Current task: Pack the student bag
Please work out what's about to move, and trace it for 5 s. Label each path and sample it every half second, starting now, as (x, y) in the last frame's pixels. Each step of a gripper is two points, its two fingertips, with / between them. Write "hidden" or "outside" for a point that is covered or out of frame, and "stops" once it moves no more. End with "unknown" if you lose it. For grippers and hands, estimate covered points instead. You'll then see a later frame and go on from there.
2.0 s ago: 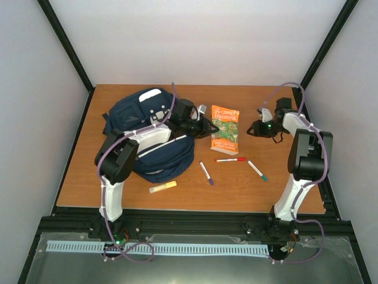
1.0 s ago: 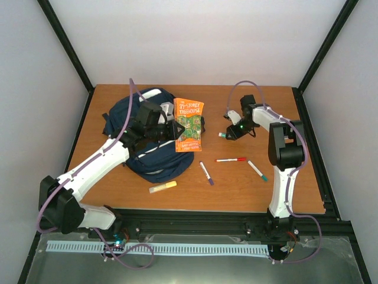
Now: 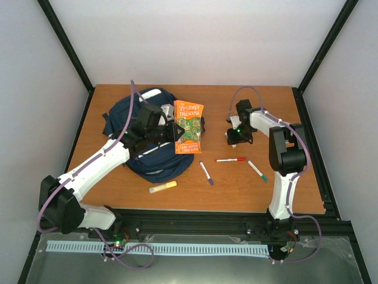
orange paperback book: (188, 127) (188, 128) (189, 128) (192, 129) (197, 126) (204, 127) (206, 129) (207, 129) (211, 124) (226, 131) (234, 131)
robot's left gripper: (180, 131)/(183, 131) (180, 132)/(184, 131) (180, 132)/(184, 131) (183, 135)/(186, 136) (186, 129)/(188, 130) (192, 131)/(193, 133) (194, 133)/(195, 135) (193, 133)/(194, 134) (185, 126)/(195, 132) (161, 140)/(174, 146) (172, 151)/(182, 161)
robot's right gripper: (228, 144)/(235, 143) (228, 144)/(236, 143) (230, 141)/(239, 139) (236, 128)/(246, 126) (223, 135)/(225, 125) (223, 131)/(219, 120) (216, 129)/(213, 123) (216, 129)/(214, 127) (218, 125)/(219, 123) (230, 136)/(233, 135) (236, 132)/(239, 130)

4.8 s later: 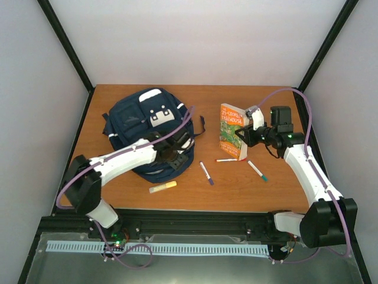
orange paperback book: (234, 131) (233, 131) (233, 132) (233, 132) (226, 132) (209, 152) (193, 159) (177, 160) (163, 160) (161, 155) (161, 154)
robot's left gripper: (171, 153)/(181, 162) (173, 152)/(182, 161) (176, 158)/(181, 163) (176, 157)/(177, 157) (168, 136)/(169, 137) (161, 129)/(162, 130) (159, 129)/(160, 129) (157, 128)/(158, 128) (156, 128)/(157, 129) stops
robot's right gripper: (236, 132)/(239, 130) (236, 132)/(239, 131) (235, 132)/(238, 131) (235, 133)/(238, 131) (232, 132)/(234, 132) (214, 145)/(216, 145) (192, 165)/(193, 166) (174, 164)/(175, 165) (167, 155)/(168, 156) (164, 151)/(168, 152) (177, 150)/(184, 146)

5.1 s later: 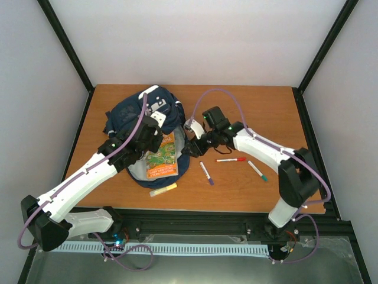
orange paperback book: (161, 154) (161, 154) (161, 154) (157, 145) hidden hidden hidden hidden hidden hidden hidden
robot's left gripper: (154, 130)/(155, 130) (153, 130)/(154, 130) (154, 130)/(154, 130) (154, 130)/(155, 130) (154, 130)/(155, 131) (154, 130)/(155, 131) (155, 130)/(156, 131) (158, 132)/(159, 133) (164, 136)/(168, 139) (125, 136)/(150, 137) (122, 169)/(142, 162)
robot's right gripper: (181, 153)/(187, 147) (177, 180)/(177, 168) (170, 178)/(168, 167) (165, 166)/(163, 158) (164, 165)/(162, 155) (162, 155)/(160, 147) (167, 141)/(166, 134) (175, 153)/(175, 141) (183, 170)/(182, 157) (191, 164)/(192, 151) (196, 168)/(198, 155)

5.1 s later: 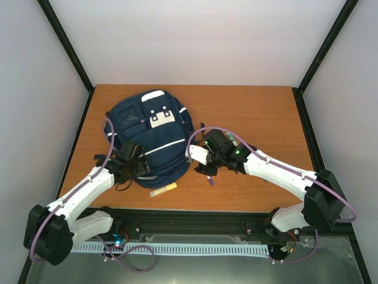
navy blue backpack: (151, 137) (154, 132) (159, 125) stops
robot's left gripper: (128, 174)/(146, 167) (151, 167)/(166, 160) (159, 149)/(174, 146) (132, 164)/(149, 159) (142, 159)/(155, 156) (144, 158)/(155, 156) (136, 161)/(149, 157) (146, 158)/(158, 156) (146, 157)/(154, 155) (142, 159)/(148, 157) (140, 160)/(149, 157)

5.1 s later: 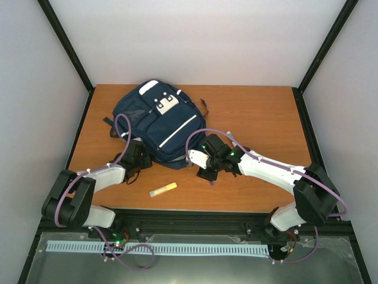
robot's left gripper: (142, 159)/(150, 157) (146, 155)/(146, 155) (143, 159)/(146, 158) (140, 157)/(151, 154) (154, 154)/(160, 154) (155, 157)/(161, 156) (157, 158)/(159, 158) (157, 160)/(158, 160) (173, 166)/(174, 166) (175, 162)/(181, 161) (151, 156)/(161, 152)
robot's right gripper: (197, 175)/(200, 163) (197, 175)/(200, 163) (198, 175)/(201, 163) (198, 175)/(201, 163) (198, 176)/(201, 163) (198, 176)/(201, 164) (198, 176)/(201, 164) (198, 176)/(201, 164) (198, 176)/(201, 164) (196, 172)/(201, 162) (179, 165)/(184, 159)

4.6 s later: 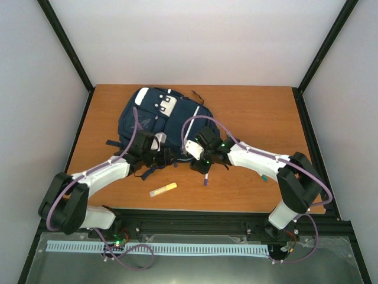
navy blue backpack: (167, 125) (167, 125) (167, 125) (169, 124) (169, 123) (169, 122) (169, 121) (167, 123) (163, 125) (158, 127) (156, 128)
robot's left gripper: (169, 159)/(178, 158) (151, 157)/(160, 151) (163, 160)/(168, 155) (169, 158)/(171, 157) (173, 152)/(173, 152) (173, 149)/(173, 149) (172, 148)/(172, 148) (170, 150)/(170, 150) (158, 156)/(158, 156) (148, 158)/(148, 158) (139, 157)/(147, 151)
robot's right gripper: (191, 168)/(196, 159) (177, 166)/(182, 160) (174, 166)/(180, 160) (178, 166)/(184, 159) (178, 165)/(184, 159) (176, 161)/(182, 157) (178, 156)/(178, 156) (190, 160)/(191, 160) (201, 162)/(201, 162) (201, 163)/(201, 163) (203, 155)/(208, 152)

